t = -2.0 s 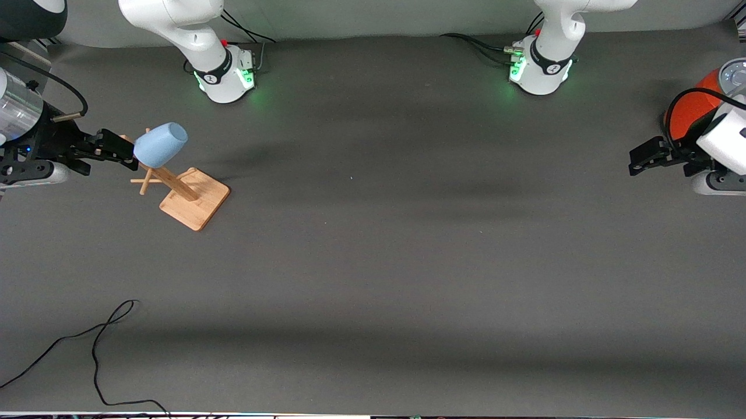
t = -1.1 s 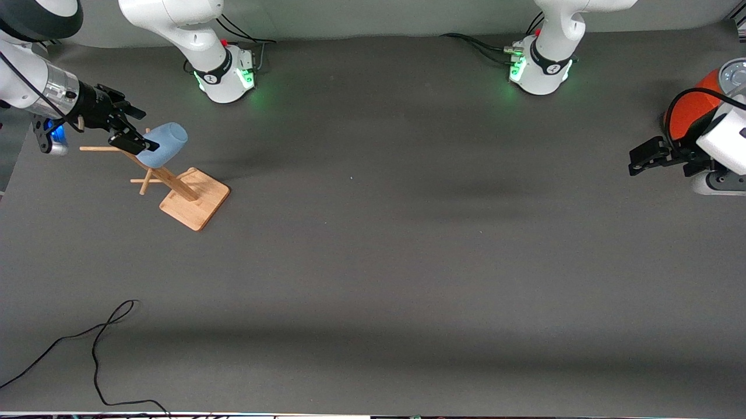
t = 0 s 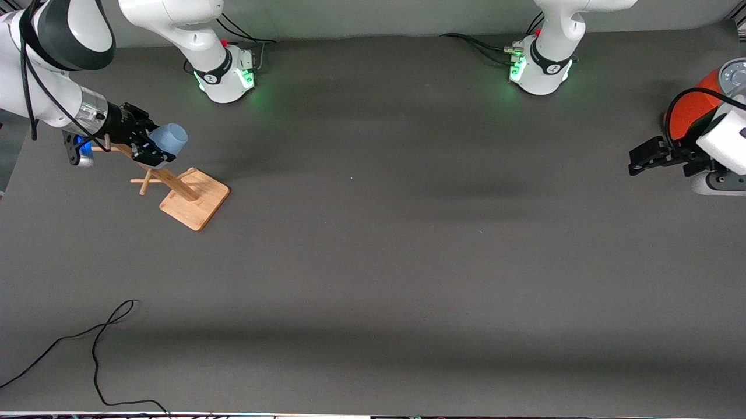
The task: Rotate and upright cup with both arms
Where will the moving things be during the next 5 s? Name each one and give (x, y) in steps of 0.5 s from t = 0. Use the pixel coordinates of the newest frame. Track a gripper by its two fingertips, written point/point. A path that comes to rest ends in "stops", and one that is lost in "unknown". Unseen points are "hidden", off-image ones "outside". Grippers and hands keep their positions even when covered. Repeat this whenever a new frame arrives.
light blue cup: (161, 144) (220, 139) (278, 133) (335, 143) (381, 164) (384, 168) (388, 173) (392, 179) (397, 186) (403, 193) hidden
robot's left gripper: (633, 171)/(684, 172) (633, 171)/(684, 172) (633, 171)/(684, 172) (632, 171)/(683, 172) (632, 171)/(683, 172) (632, 171)/(683, 172) (632, 171)/(683, 172) (631, 170)/(681, 171) (617, 167)/(666, 167) (534, 160)/(580, 153) (444, 188)/(481, 168)
robot's right gripper: (164, 134)/(172, 157) (173, 125)/(180, 150) (246, 116)/(254, 141) (342, 133)/(353, 156) (379, 154)/(389, 174) (378, 156)/(389, 176) (379, 160)/(391, 184) (389, 145)/(405, 170) (344, 156)/(371, 179) (231, 181)/(265, 202) (117, 164)/(157, 171)

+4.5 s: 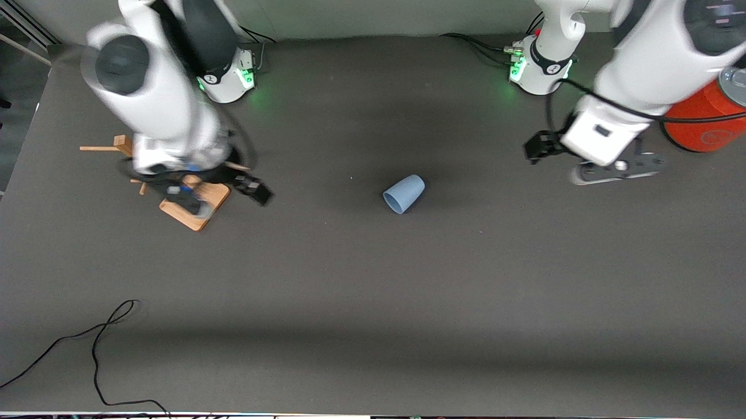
light blue cup: (403, 193) hidden hidden hidden hidden hidden hidden hidden (429, 203) (425, 198) (417, 197)
robot's left gripper: (533, 160)/(578, 153) (444, 188)/(480, 169) (417, 220)/(448, 199) (406, 223)/(433, 206) (406, 219)/(431, 203) (409, 208)/(432, 191) (419, 199)/(427, 193) (422, 197)/(425, 195) (436, 196)/(439, 194) (437, 187)/(440, 186) (427, 194)/(430, 193)
robot's right gripper: (228, 181)/(263, 201) (116, 163)/(156, 171) (107, 166)/(147, 166) (104, 166)/(144, 167) (104, 170)/(143, 171) (108, 172)/(147, 173) (106, 174)/(145, 174) (107, 175)/(146, 175) (109, 174)/(149, 172) stops

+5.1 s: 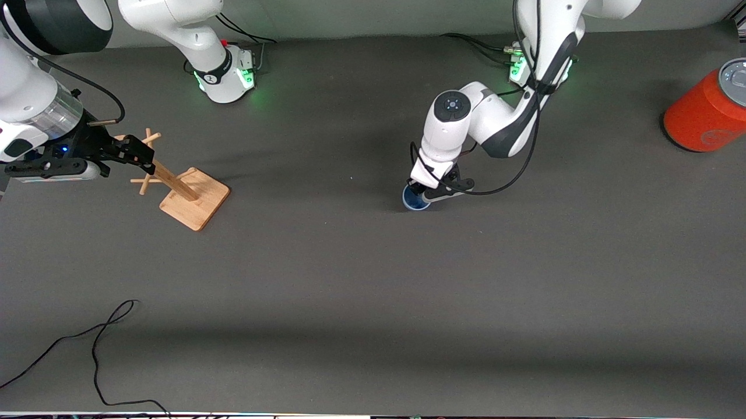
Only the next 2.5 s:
robot's left gripper: (426, 194)/(429, 194) (422, 197)/(426, 196) (421, 194)/(446, 187) (439, 163)/(475, 154) (539, 164)/(582, 157) (611, 160)/(658, 158)
robot's right gripper: (110, 173)/(152, 171) (111, 174)/(153, 172) (112, 175)/(154, 173) (104, 164)/(147, 160) (94, 159)/(139, 155) (93, 155)/(137, 151)

